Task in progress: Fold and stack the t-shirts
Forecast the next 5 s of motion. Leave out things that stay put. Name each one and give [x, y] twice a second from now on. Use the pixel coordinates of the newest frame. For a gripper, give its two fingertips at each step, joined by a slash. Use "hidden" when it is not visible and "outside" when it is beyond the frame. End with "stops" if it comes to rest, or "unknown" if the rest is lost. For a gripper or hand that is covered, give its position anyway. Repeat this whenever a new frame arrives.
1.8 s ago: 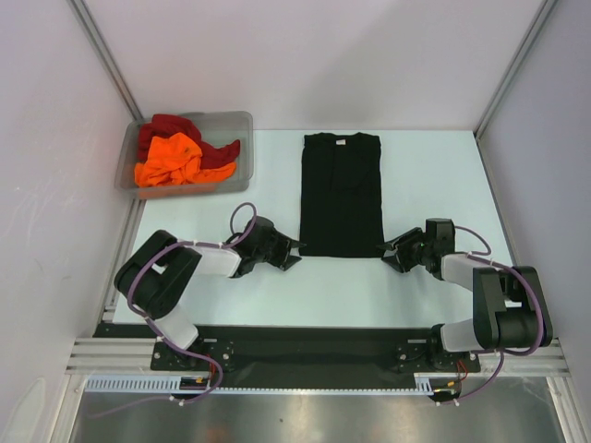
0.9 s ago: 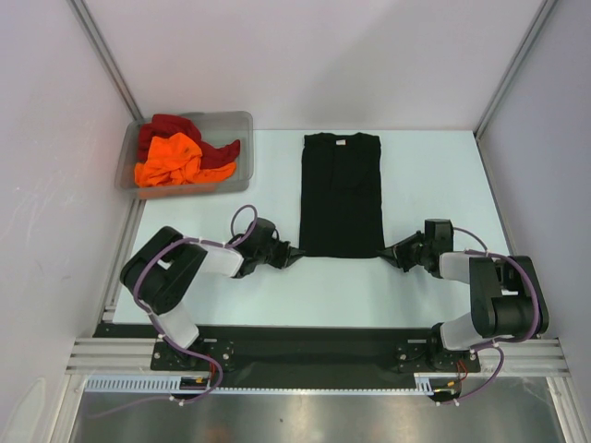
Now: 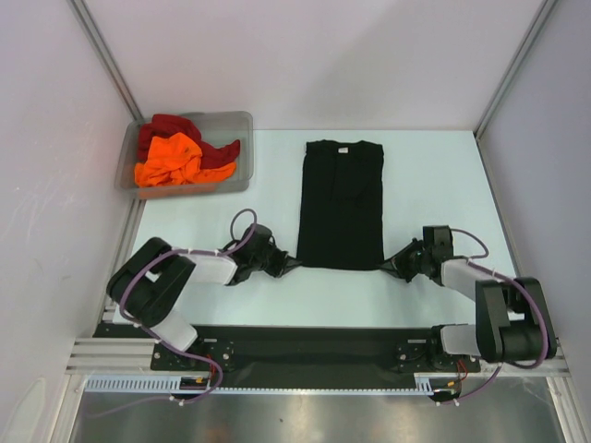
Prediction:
black t-shirt: [342, 207] [339, 223] [337, 243] [337, 233] [337, 222] [338, 215] [339, 212] [339, 210] stops
robot's left gripper: [300, 262]/[300, 262] [297, 281]/[297, 281] [291, 298]/[291, 298] [290, 273]/[290, 273] [303, 204]/[303, 204] [313, 179]/[313, 179] [309, 173]/[309, 173] [306, 172]/[306, 172] [306, 171]/[306, 171] [295, 156]/[303, 149] [310, 182]/[316, 179]
robot's right gripper: [379, 265]/[379, 266] [379, 284]/[379, 284] [376, 310]/[376, 311] [373, 282]/[373, 282] [375, 223]/[375, 223] [377, 194]/[377, 194] [377, 187]/[377, 187] [377, 184]/[377, 184] [377, 179]/[379, 181] [395, 159]/[403, 169] [374, 164]/[378, 169]

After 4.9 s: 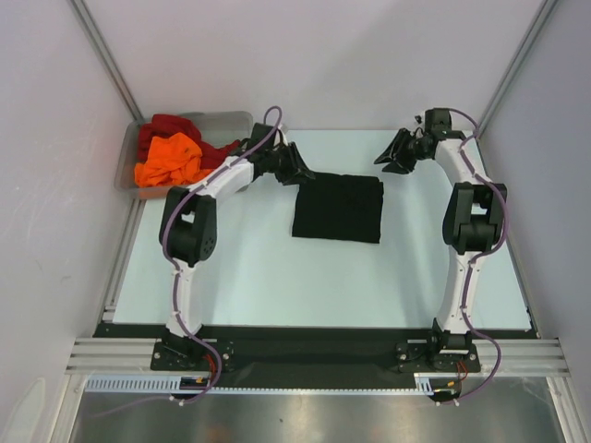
robot's left gripper: [307, 181]/[314, 177] [318, 181]/[323, 177] [313, 180]/[319, 175] [316, 193]/[322, 189] [314, 227]/[319, 224] [314, 222]/[321, 220] [336, 233]/[341, 230] [299, 228]/[306, 224] [285, 238]/[293, 234] [271, 240]/[280, 237] [270, 233]/[280, 230]
robot's right gripper: [376, 163]/[383, 170] [361, 173]/[363, 176] [374, 177]/[376, 179] [382, 170]/[386, 175] [345, 226]/[346, 227] [357, 220]/[358, 221] [367, 246]/[368, 248] [382, 247]/[385, 251] [387, 187]/[402, 202] [373, 180]/[389, 192] [371, 189]/[382, 197]

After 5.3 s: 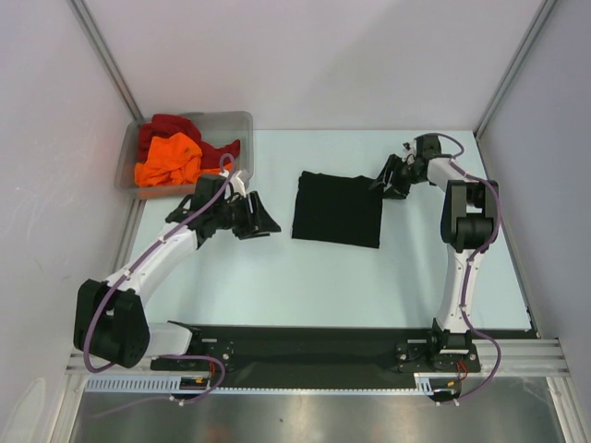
black t-shirt: [338, 209] [337, 209] [343, 212] [410, 202] [429, 190] [441, 180] [446, 172] [447, 166] stops
robot's left gripper: [269, 233]/[280, 229] [269, 229]/[280, 225] [271, 227]/[281, 223] [269, 236]/[280, 233] [268, 243]/[279, 240] [269, 247]/[279, 243] [273, 243]/[282, 239] [280, 243]/[289, 238] [282, 242]/[291, 237] [284, 233]/[294, 228] [284, 221]/[294, 216]
robot's right gripper: [370, 189]/[380, 197] [372, 193]/[373, 195] [386, 204]/[386, 205] [441, 185]/[442, 186] [465, 166]/[466, 167] [469, 163]/[470, 163] [474, 158]/[475, 158] [471, 150]/[471, 151] [468, 146]/[470, 149] [464, 142]/[483, 155] [448, 162]/[473, 170]

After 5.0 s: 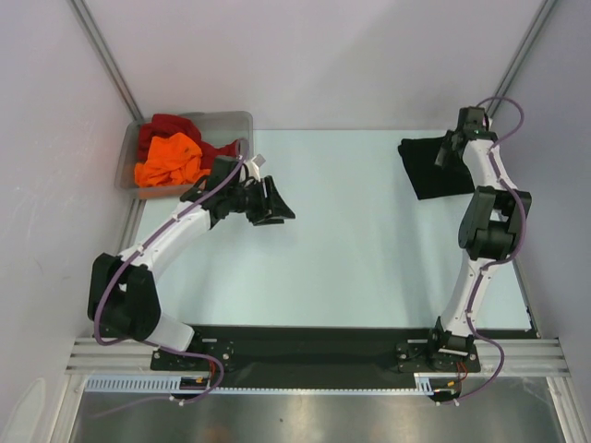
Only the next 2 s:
robot's left gripper: [284, 220]/[294, 216] [284, 220]/[295, 216] [283, 224]/[293, 219] [284, 221]/[294, 216] [283, 239]/[297, 231]
robot's right gripper: [446, 168]/[471, 176] [438, 206]/[463, 213] [436, 192]/[460, 197] [433, 185]/[458, 189] [402, 197]/[430, 207]

